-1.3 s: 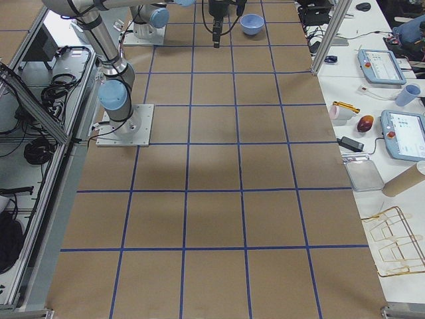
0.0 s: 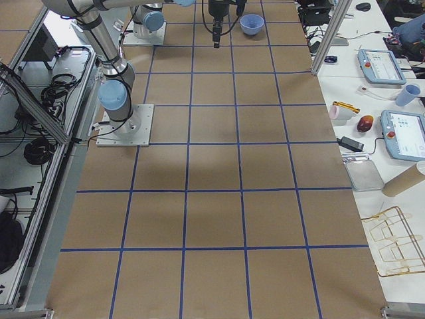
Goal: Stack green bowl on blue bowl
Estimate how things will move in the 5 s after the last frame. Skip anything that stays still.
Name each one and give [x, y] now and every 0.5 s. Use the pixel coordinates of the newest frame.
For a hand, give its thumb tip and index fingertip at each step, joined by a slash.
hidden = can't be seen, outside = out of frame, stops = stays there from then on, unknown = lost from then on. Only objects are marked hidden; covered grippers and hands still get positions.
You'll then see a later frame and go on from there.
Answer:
human hand: outside outside outside outside outside outside outside outside [404, 18]/[401, 22] [404, 21]/[402, 26] [405, 26]/[403, 32]

